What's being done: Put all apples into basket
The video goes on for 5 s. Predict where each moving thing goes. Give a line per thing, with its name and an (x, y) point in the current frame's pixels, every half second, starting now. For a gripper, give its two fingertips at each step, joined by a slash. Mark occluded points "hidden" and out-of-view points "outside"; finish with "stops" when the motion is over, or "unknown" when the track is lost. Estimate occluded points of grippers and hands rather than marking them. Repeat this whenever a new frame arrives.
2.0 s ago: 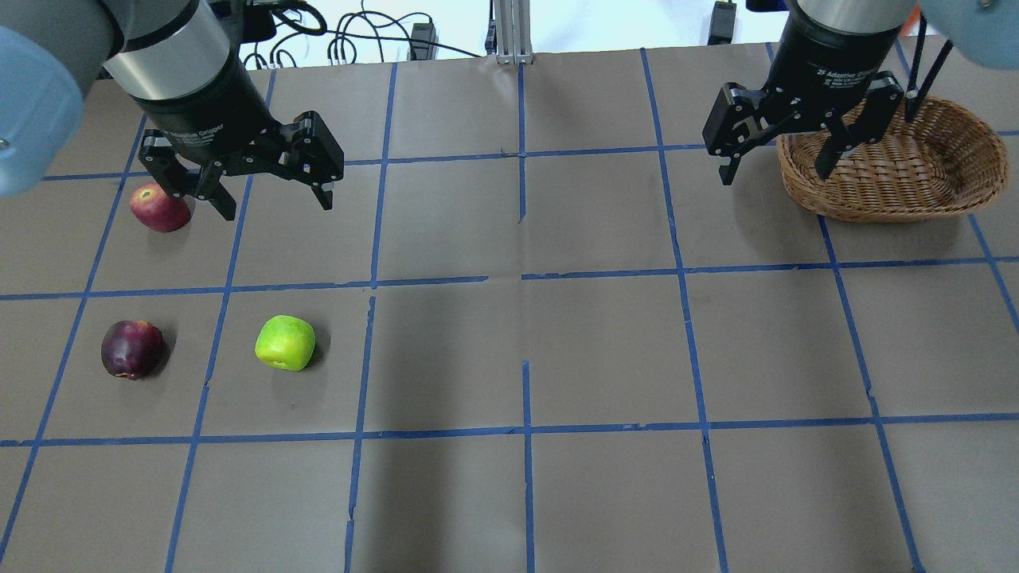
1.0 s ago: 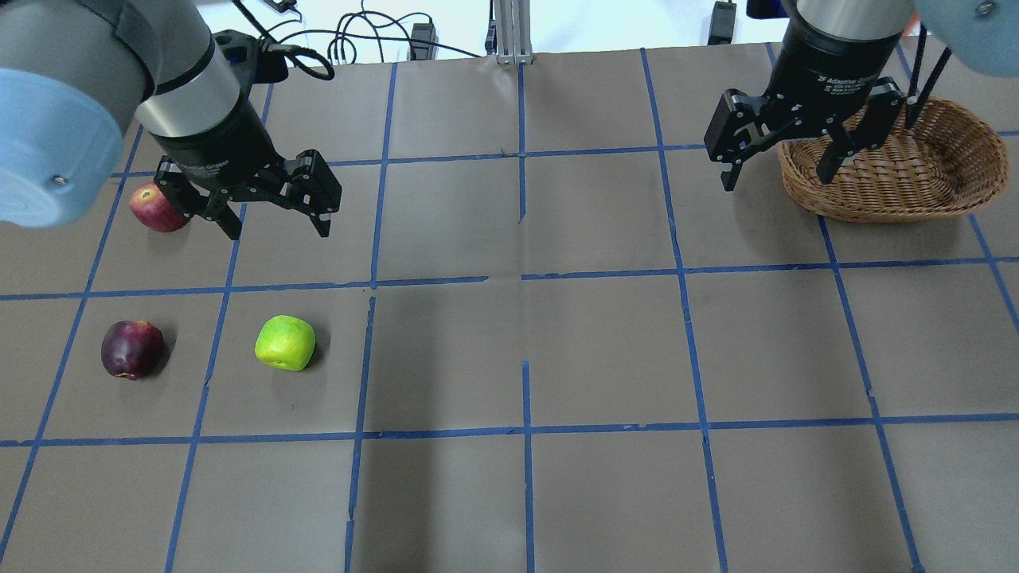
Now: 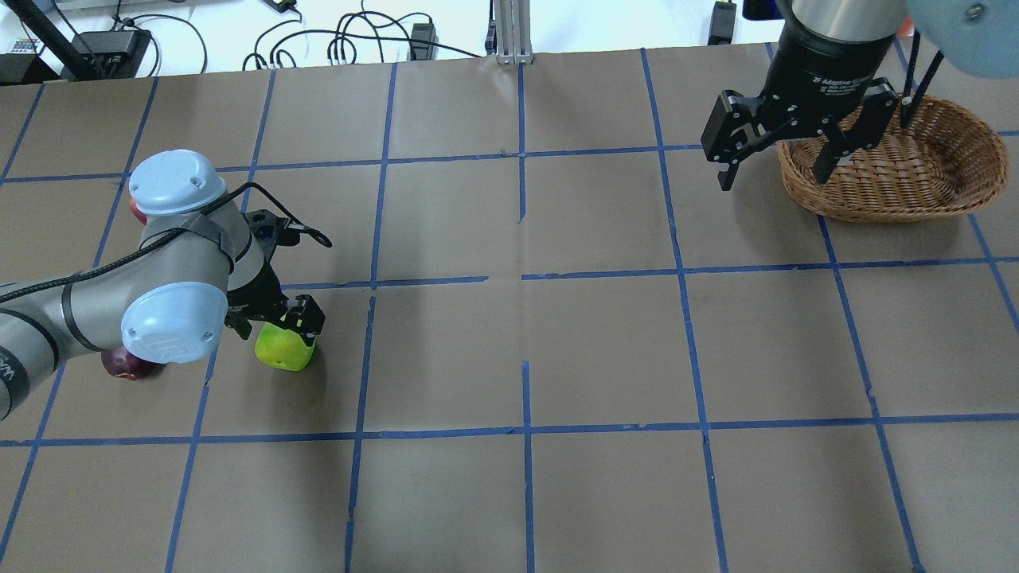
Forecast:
green apple: (285, 342) (308, 323) (333, 303) (470, 269) (508, 267) (514, 267) (514, 267) (514, 267) (514, 267) (514, 259) (514, 250)
robot's left gripper: (251, 333)/(309, 339) (265, 349)/(319, 353) (313, 315)/(362, 305) (447, 281)/(495, 264) (487, 276)/(540, 256) (419, 246)/(478, 230) (244, 231)/(309, 237) (112, 256)/(171, 271) (93, 315)/(145, 329) (112, 344)/(161, 358) (101, 340)/(151, 355)
robot's right gripper: (726, 185)/(813, 179) (721, 190)/(806, 184) (729, 179)/(818, 173) (735, 179)/(827, 173) (731, 183)/(818, 177) (705, 174)/(782, 170) (597, 191)/(663, 184) (494, 229)/(552, 218) (476, 267)/(532, 253) (479, 277)/(533, 263) (484, 267)/(532, 256)

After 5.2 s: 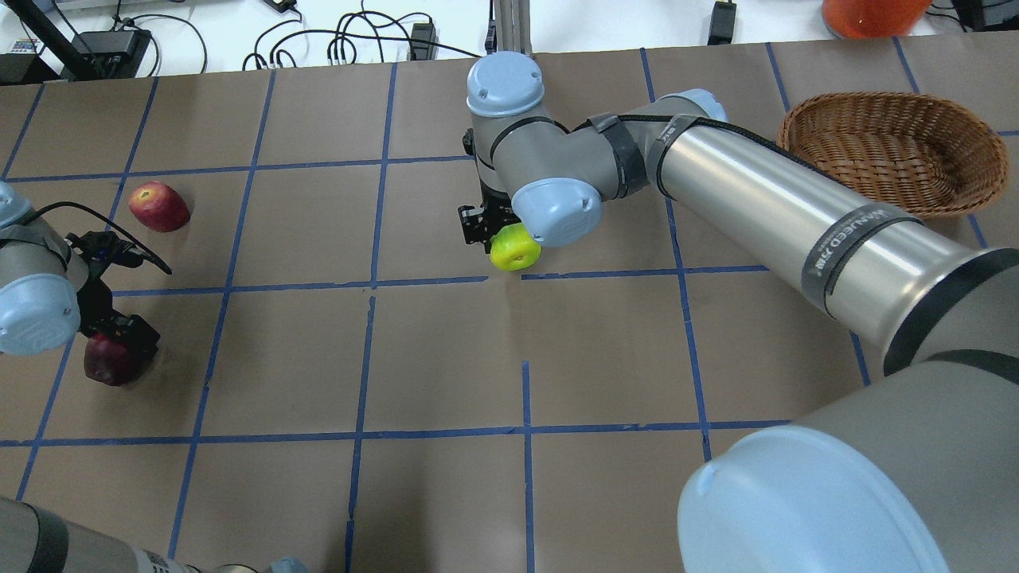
green apple: (514, 245) (689, 167) (840, 119) (936, 140) (969, 153) (964, 161) (958, 169) hidden hidden (957, 170) (957, 170)
dark purple-red apple: (116, 357) (113, 358) (138, 340) (223, 275) (313, 252) (406, 254) (499, 257) (517, 259) stops
robot's left gripper: (102, 339)/(151, 353) (111, 341)/(153, 353) (111, 342)/(150, 353) (182, 275)/(226, 276) (362, 227)/(409, 218) (477, 249)/(519, 237) (489, 262)/(541, 249) (453, 230)/(510, 215) (304, 159)/(363, 155) (149, 159)/(204, 166) (121, 182)/(168, 192)
robot's right gripper: (493, 245)/(540, 235) (625, 137)/(679, 138) (841, 115)/(898, 112) (943, 140)/(999, 129) (944, 160)/(998, 149) (945, 148)/(1010, 136) (872, 121)/(938, 112) (724, 126)/(787, 126) (598, 157)/(661, 164) (504, 201)/(560, 213) (480, 230)/(534, 241)

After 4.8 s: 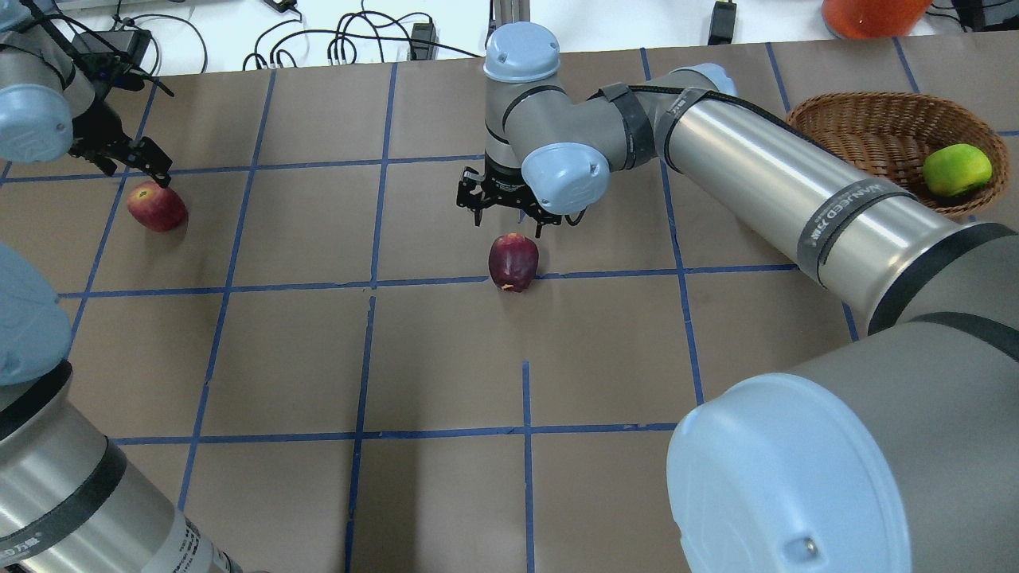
dark purple-red apple: (514, 261) (514, 261) (537, 238) (562, 212) (632, 168) (815, 138) (916, 148) (921, 152) (887, 137) (854, 139) (844, 145)
red apple: (159, 205) (159, 205) (182, 207) (208, 209) (270, 219) (441, 243) (507, 278) stops
robot's left gripper: (115, 172)/(166, 182) (140, 197)/(184, 206) (140, 205)/(182, 214) (156, 204)/(192, 209) (254, 224)/(297, 219) (441, 255)/(485, 244) (481, 281)/(530, 270) (432, 259)/(493, 244) (316, 251)/(394, 242) (261, 237)/(345, 231) (234, 219)/(319, 216)
robot's right gripper: (482, 222)/(537, 233) (484, 241)/(538, 251) (490, 261)/(543, 271) (501, 247)/(545, 255) (607, 166)/(656, 178) (800, 138)/(856, 141) (891, 152)/(943, 149) (895, 157)/(944, 153) (891, 143)/(951, 137) (778, 126)/(842, 121) (597, 166)/(661, 167)

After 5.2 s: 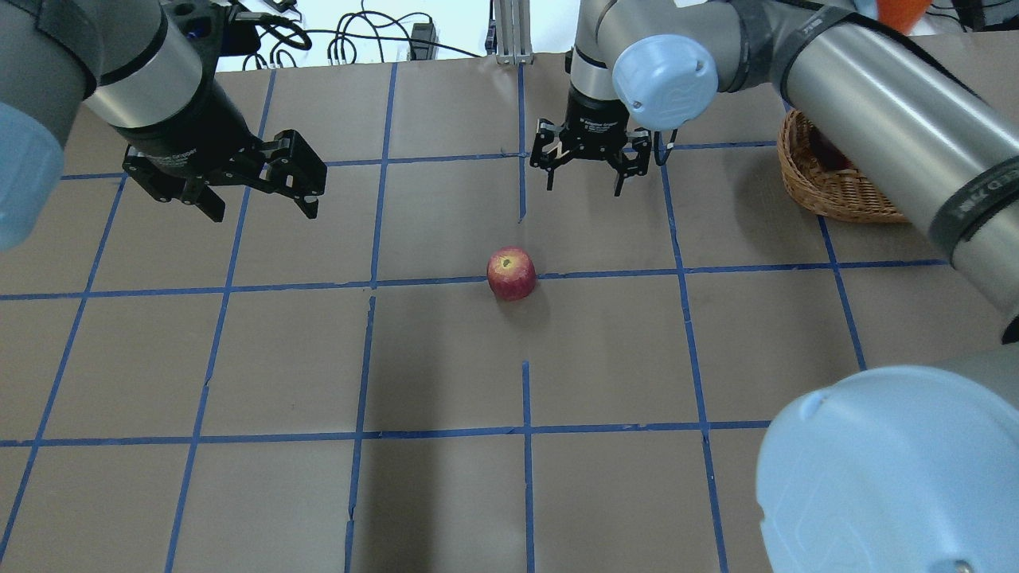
red apple: (511, 274) (511, 274) (511, 274) (511, 274) (513, 271) (545, 215) (704, 177) (874, 141) (925, 151) (902, 168) (897, 158)
robot's right gripper: (552, 187)/(614, 193) (497, 224)/(555, 230) (481, 251)/(537, 256) (481, 266)/(537, 270) (488, 279)/(537, 282) (513, 223)/(560, 230) (683, 145)/(734, 154) (844, 143)/(898, 144) (899, 157)/(950, 155) (894, 156)/(952, 154) (900, 145)/(965, 143)

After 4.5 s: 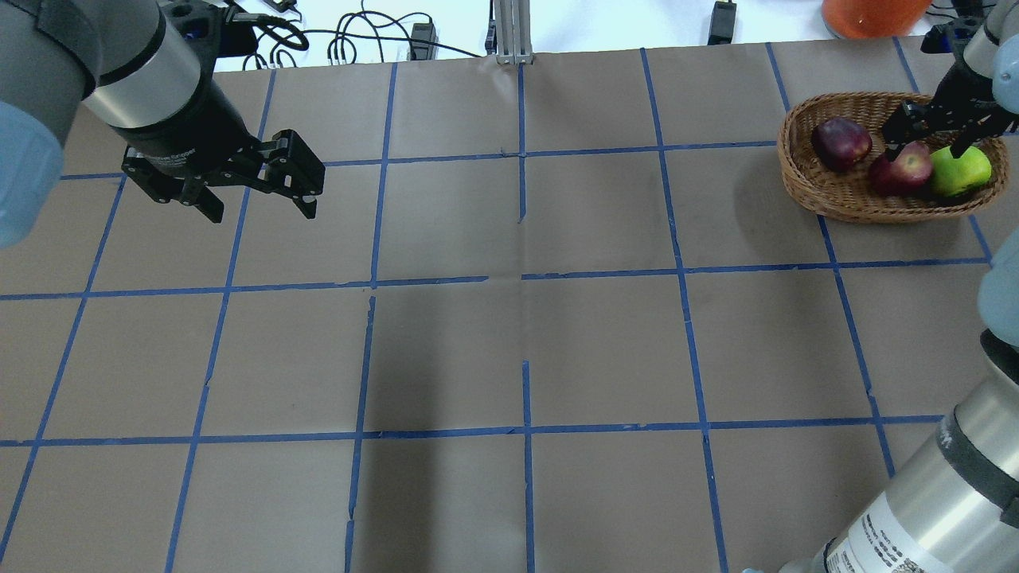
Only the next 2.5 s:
red apple: (901, 169) (897, 157) (893, 150) stops
robot's left gripper: (226, 215)/(310, 211) (223, 215)/(308, 211) (223, 215)/(308, 211) (226, 216)/(310, 211) (227, 214)/(311, 210) (221, 193)/(306, 187)
robot's right gripper: (894, 156)/(953, 153) (900, 145)/(966, 142) (879, 126)/(961, 123) (806, 174)/(900, 169) (747, 217)/(839, 214) (742, 207)/(835, 204)

